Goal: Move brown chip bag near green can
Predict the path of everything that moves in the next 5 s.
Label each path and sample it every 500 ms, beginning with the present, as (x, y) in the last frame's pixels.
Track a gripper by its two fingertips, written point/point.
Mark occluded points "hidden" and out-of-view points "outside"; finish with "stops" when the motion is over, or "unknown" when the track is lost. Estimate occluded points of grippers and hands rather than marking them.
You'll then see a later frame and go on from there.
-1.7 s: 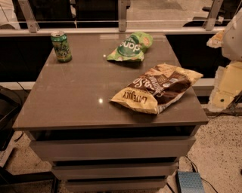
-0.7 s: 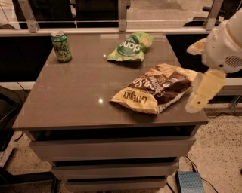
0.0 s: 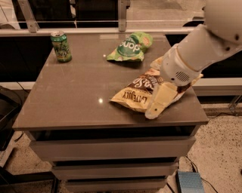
brown chip bag: (156, 89) (156, 89) (155, 89) (154, 90) (154, 90) (145, 85) (130, 73) (117, 63) (116, 60) (114, 52) (109, 44)
robot gripper: (149, 116)/(151, 65) (137, 119)/(142, 73) (133, 115)/(137, 79) (132, 108)/(136, 85) (132, 101)/(134, 90) (126, 91)/(128, 82) (119, 70)/(120, 62) (113, 51)/(114, 45) (113, 49)/(114, 42) (110, 41)/(110, 34) (105, 30)/(105, 24)

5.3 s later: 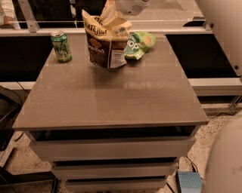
brown chip bag: (107, 42) (104, 40) (99, 37) (94, 32) (92, 27) (91, 28) (95, 41) (91, 48) (87, 55) (84, 60) (81, 60)
robot gripper: (103, 26)/(103, 19) (100, 24)/(99, 17) (95, 20)/(94, 14) (91, 15)/(90, 10) (89, 11)/(88, 5) (89, 13)/(88, 8) (91, 31)/(90, 25) (86, 42)/(85, 36) (81, 54)/(80, 48) (76, 61)/(75, 55) (71, 61)/(71, 55)

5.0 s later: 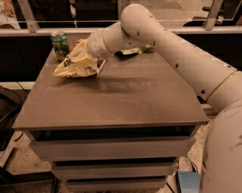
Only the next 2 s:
robot gripper: (71, 61)/(71, 55) (70, 66)/(68, 50) (80, 69)/(79, 41) (96, 71)/(97, 29) (111, 72)/(114, 17)

